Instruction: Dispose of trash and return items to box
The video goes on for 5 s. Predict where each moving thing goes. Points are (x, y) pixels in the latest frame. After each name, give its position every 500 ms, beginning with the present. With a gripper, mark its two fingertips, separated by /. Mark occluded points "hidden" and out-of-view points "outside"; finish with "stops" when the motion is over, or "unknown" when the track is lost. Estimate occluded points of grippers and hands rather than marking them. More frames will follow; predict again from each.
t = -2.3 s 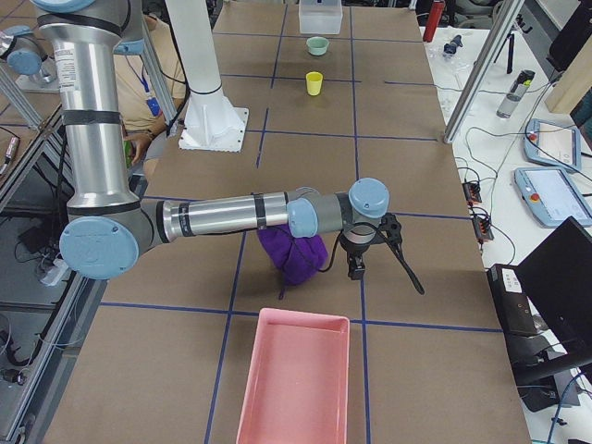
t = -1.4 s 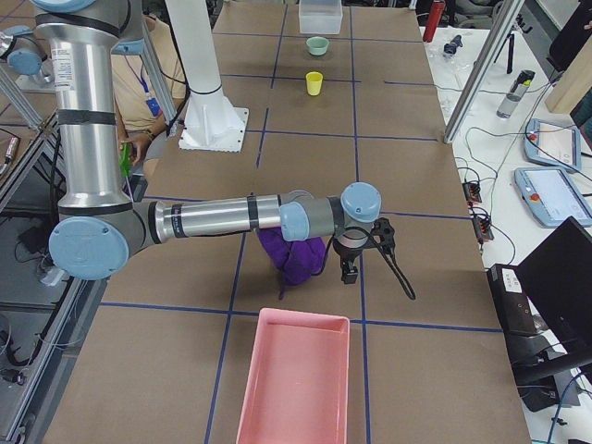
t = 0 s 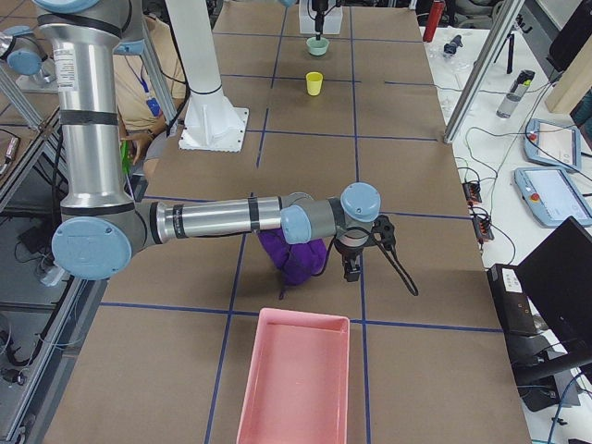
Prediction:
yellow cup: (314, 83) (314, 83) (314, 83) (319, 68) (324, 54) (325, 36) (322, 14) (319, 3) (315, 7) stops
robot's left gripper: (319, 38)/(317, 43) (314, 64)/(315, 71) (312, 74)/(314, 82) (311, 81)/(312, 86) (317, 71)/(318, 71) (328, 26)/(327, 26) outside (320, 0)/(319, 1) (316, 10)/(316, 10) (320, 17)/(318, 19) (331, 9)/(324, 15)

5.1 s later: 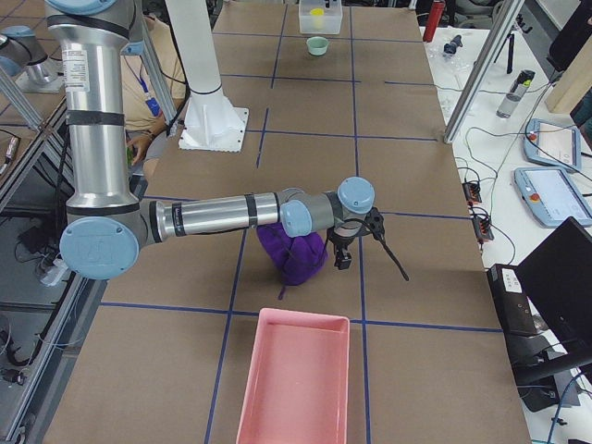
purple cloth: (293, 253) (293, 253) (294, 253) (295, 253) (304, 250) (319, 247) (310, 295) (298, 345) (296, 354) (293, 363) (291, 369)
robot's left gripper: (333, 4)/(327, 10) outside outside outside outside/(335, 3) (335, 9)/(332, 16) (333, 21)/(331, 27) (333, 21)/(332, 28) (332, 26)/(330, 34) (325, 35)/(322, 43) (318, 39)/(315, 46)
robot's right gripper: (330, 237)/(337, 263) (312, 216)/(312, 241) (301, 221)/(296, 243) (295, 236)/(292, 248) (305, 231)/(304, 232) (326, 222)/(326, 223) (321, 267)/(320, 268) (305, 334)/(305, 335) (295, 359)/(294, 361) (305, 331)/(307, 361) (323, 272)/(325, 306)

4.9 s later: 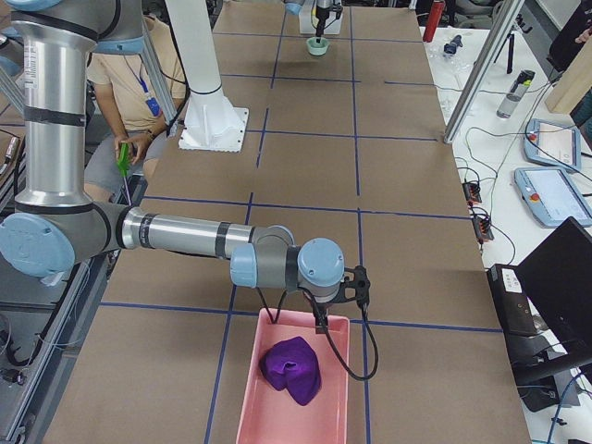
pale green bowl: (317, 45) (316, 46) (314, 46) (319, 30) (321, 11) (319, 1) (320, 1) (322, 5) stops
robot's left gripper: (320, 38)/(317, 46) (316, 43)/(313, 48) (314, 47)/(314, 48) (322, 34)/(322, 35) (323, 7)/(323, 7) outside outside outside outside outside outside/(336, 1)
robot's right gripper: (319, 288)/(321, 323) (328, 233)/(328, 263) (334, 205)/(333, 233) (332, 195)/(330, 222) (330, 193)/(328, 220) (329, 195)/(328, 222) (330, 199)/(328, 226) (330, 200)/(328, 227) (329, 201)/(327, 228) (334, 205)/(334, 232) (328, 223)/(328, 251)

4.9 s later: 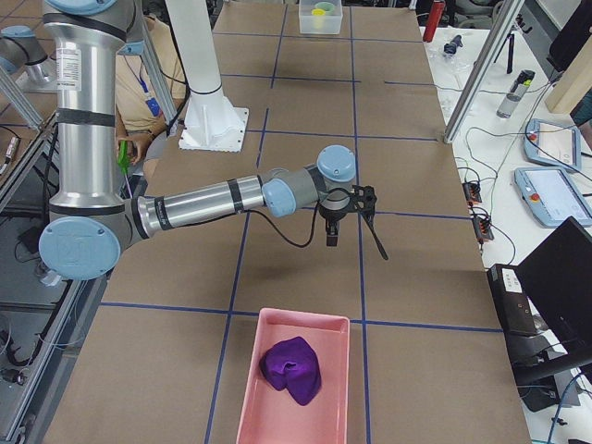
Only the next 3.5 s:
robot's left gripper: outside (333, 4)/(331, 11) (326, 3)/(321, 10) (323, 3)/(316, 10) (327, 2)/(320, 9) outside/(321, 6) outside/(322, 5) outside
robot's right gripper: (332, 215)/(331, 242) (321, 239)/(322, 269) (318, 250)/(319, 279) (319, 244)/(324, 272) (322, 228)/(325, 256) (324, 228)/(329, 256) stops

